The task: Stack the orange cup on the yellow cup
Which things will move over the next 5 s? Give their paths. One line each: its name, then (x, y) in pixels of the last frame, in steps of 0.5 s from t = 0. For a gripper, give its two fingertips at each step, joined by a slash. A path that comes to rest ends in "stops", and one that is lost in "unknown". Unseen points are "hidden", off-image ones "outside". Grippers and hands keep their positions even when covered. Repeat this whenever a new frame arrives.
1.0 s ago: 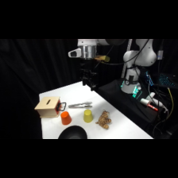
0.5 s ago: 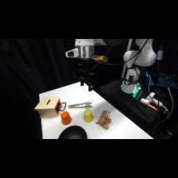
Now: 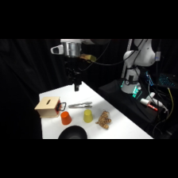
orange cup: (66, 118) (66, 118) (66, 118) (66, 118) (66, 118) (66, 118) (66, 119) (66, 118) (69, 114) (75, 106) (83, 105)
gripper: (70, 85)/(76, 91) (58, 88)/(61, 95) (55, 97)/(57, 105) (58, 104)/(60, 112) (63, 109)/(65, 117) (65, 110)/(67, 119) (64, 112)/(66, 120) (64, 113)/(65, 120) (66, 108)/(67, 114) (72, 100)/(74, 106) (80, 98)/(83, 104)

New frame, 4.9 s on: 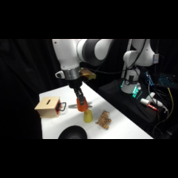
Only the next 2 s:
orange cup: (82, 105) (85, 107) (88, 109) (89, 114) (89, 115)
gripper: (79, 98)/(82, 104) (82, 101)/(85, 107) (85, 103)/(88, 109) (85, 106)/(89, 112) (84, 104)/(89, 112)

